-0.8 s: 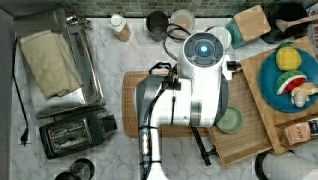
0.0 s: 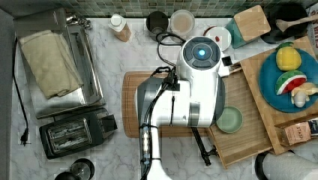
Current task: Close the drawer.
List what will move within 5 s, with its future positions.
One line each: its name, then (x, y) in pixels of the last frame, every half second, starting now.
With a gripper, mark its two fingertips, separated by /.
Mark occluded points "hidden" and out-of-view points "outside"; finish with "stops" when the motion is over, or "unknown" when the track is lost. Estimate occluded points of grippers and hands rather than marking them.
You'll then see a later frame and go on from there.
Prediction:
wooden drawer with black handle: (233, 117) (233, 117) (233, 117) (233, 117) (233, 117) (233, 117) (233, 117) (237, 116) (244, 113) (260, 107) (279, 99)
small green bowl: (229, 119) (229, 119) (229, 119) (229, 119) (229, 119) (229, 119) (229, 119) (234, 117) (241, 115) hidden hidden
gripper: (190, 86)/(186, 83) (186, 88)/(182, 87) (179, 106)/(174, 107) (178, 115)/(173, 116) (180, 121)/(176, 122) (178, 129)/(175, 131) (188, 131)/(184, 133) (195, 133)/(192, 135) (198, 129)/(196, 132) (212, 118)/(209, 120) (232, 109)/(229, 110)

